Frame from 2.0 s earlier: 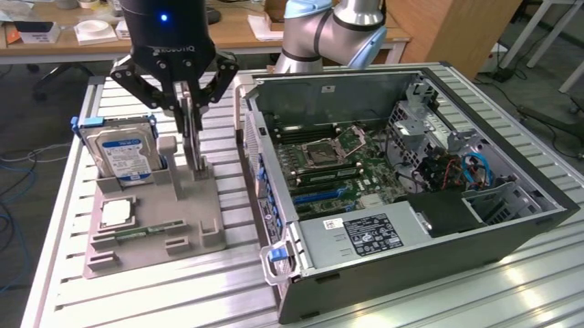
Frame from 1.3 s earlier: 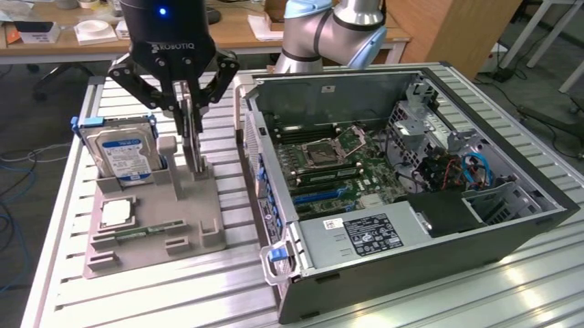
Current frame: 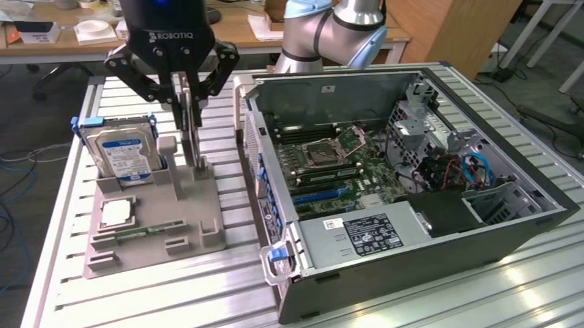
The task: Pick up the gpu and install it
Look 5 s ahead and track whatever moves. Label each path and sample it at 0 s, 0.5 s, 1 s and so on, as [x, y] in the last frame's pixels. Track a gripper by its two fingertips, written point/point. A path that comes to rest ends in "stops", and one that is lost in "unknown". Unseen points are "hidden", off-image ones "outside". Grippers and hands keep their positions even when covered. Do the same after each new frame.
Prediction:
graphics card: [188, 123] [187, 121] [187, 120] [187, 119] [186, 117] [185, 114] [190, 113] [196, 112] [200, 112] [204, 112] [208, 111]
gripper: [197, 126]/[183, 127] [196, 123]/[182, 125] [196, 123]/[182, 125] [196, 122]/[182, 124] [196, 120]/[181, 122] [195, 117]/[181, 118] [198, 115]/[183, 117] [205, 114]/[191, 116] [208, 114]/[194, 115] [211, 114]/[197, 115] [214, 113]/[200, 115]

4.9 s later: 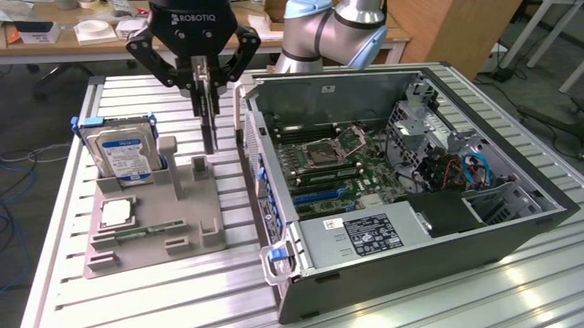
graphics card: [207, 111] [210, 111] [212, 111] [214, 111] [217, 110] [220, 110] [220, 110] [220, 109] [220, 107] stops
gripper: [214, 113]/[200, 115] [216, 113]/[202, 115] [219, 113]/[205, 114] [221, 113]/[207, 114] [223, 113]/[209, 114] [226, 112]/[212, 114] [226, 112]/[212, 114] [226, 111]/[212, 112] [226, 109]/[212, 111] stops

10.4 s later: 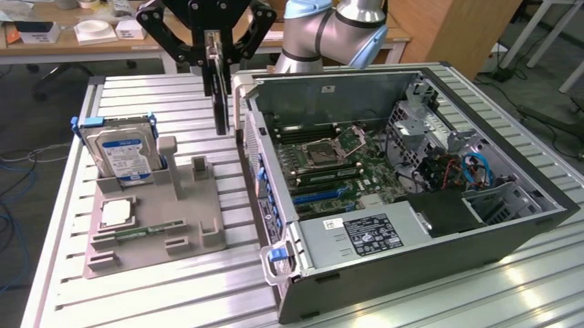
graphics card: [219, 94] [220, 93] [221, 93] [223, 93] [225, 93] [229, 93] [235, 92] [240, 92] [245, 92] [250, 92] [255, 92]
gripper: [225, 94]/[210, 95] [225, 93]/[210, 94] [227, 93]/[212, 94] [229, 92]/[214, 93] [230, 92]/[215, 93] [233, 92]/[219, 93] [239, 91]/[225, 92] [244, 91]/[230, 92] [248, 91]/[234, 92] [252, 90]/[238, 91] [256, 90]/[243, 91]

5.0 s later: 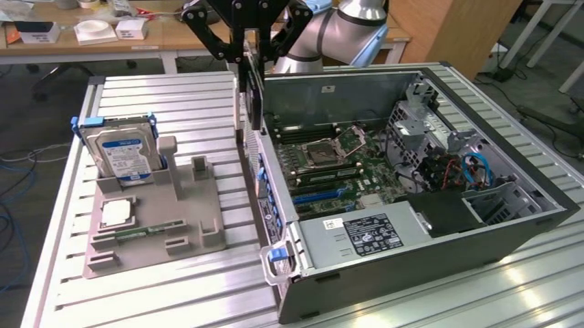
graphics card: [255, 92] [259, 92] [264, 91] [268, 91] [271, 91] [275, 91] [278, 91] [280, 90] [283, 90] [286, 90] [288, 90]
gripper: [256, 90]/[243, 91] [260, 90]/[247, 91] [264, 89]/[251, 90] [268, 89]/[255, 90] [272, 89]/[259, 90] [275, 88]/[262, 89] [278, 88]/[264, 89] [281, 88]/[267, 89] [283, 88]/[270, 89] stops

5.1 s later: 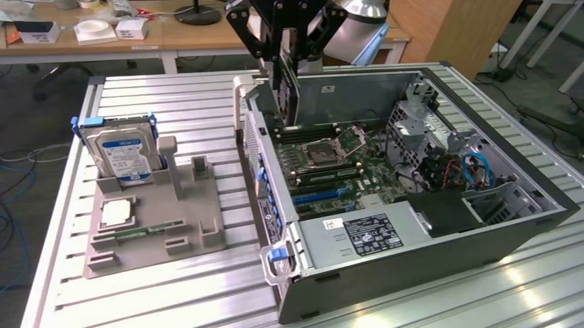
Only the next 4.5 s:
graphics card: [288, 90] [292, 90] [298, 90] [306, 89] [313, 89] [321, 88] [324, 88] [328, 87] [332, 87] [336, 87]
gripper: [288, 87]/[275, 88] [293, 87]/[280, 88] [296, 87]/[284, 88] [300, 86]/[288, 87] [305, 86]/[292, 87] [320, 84]/[307, 85] [322, 84]/[310, 85] [326, 84]/[313, 85] [329, 83]/[317, 84] [333, 83]/[321, 84]

